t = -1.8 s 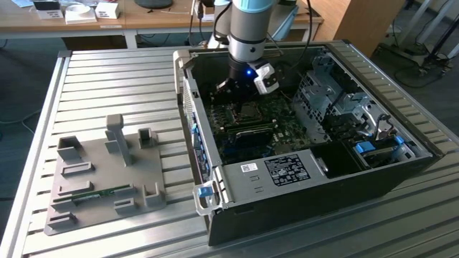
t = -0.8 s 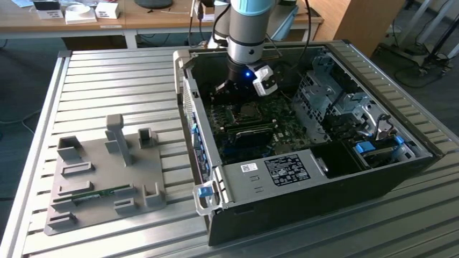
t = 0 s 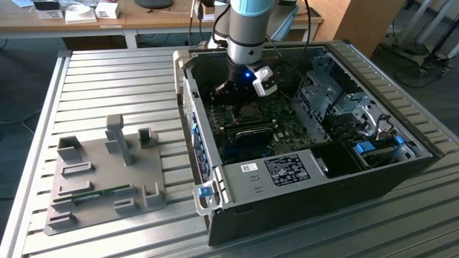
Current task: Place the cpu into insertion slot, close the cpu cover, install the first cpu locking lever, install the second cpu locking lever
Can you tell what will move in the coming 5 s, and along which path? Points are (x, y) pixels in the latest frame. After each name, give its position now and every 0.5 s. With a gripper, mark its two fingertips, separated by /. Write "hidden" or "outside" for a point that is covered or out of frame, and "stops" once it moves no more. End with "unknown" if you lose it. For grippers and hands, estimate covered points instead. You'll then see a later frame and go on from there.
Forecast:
gripper: (238, 112)/(238, 112) (238, 112)/(238, 112) (238, 112)/(238, 112) (239, 111)/(238, 111) (239, 108)/(239, 109) (239, 107)/(239, 107) (240, 107)/(239, 107) (243, 106)/(243, 106) (247, 106)/(247, 106) stops

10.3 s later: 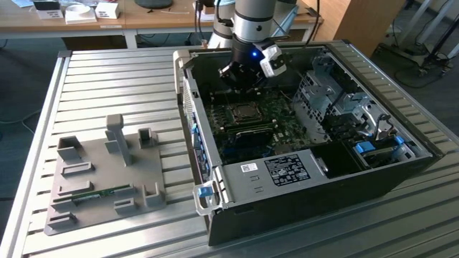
gripper: (244, 99)/(243, 99) (242, 98)/(242, 98) (242, 96)/(242, 96) (240, 97)/(240, 97) (234, 98)/(234, 98) (228, 99)/(228, 99) (226, 99)/(226, 99) (225, 99)/(225, 99) (224, 98)/(224, 98) stops

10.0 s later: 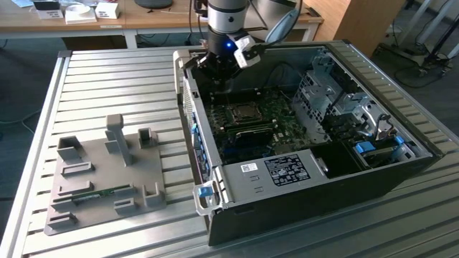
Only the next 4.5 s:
metal cpu locking lever: (227, 95) (228, 94) (230, 94) (231, 93) (233, 94) (236, 95) (238, 96) stops
gripper: (223, 89)/(223, 89) (225, 89)/(224, 89) (227, 89)/(226, 89) (228, 89)/(228, 89) (230, 88)/(229, 88) (231, 88)/(231, 88) (231, 88)/(231, 88) (232, 88)/(231, 88) (233, 88)/(233, 88) (236, 88)/(235, 88)

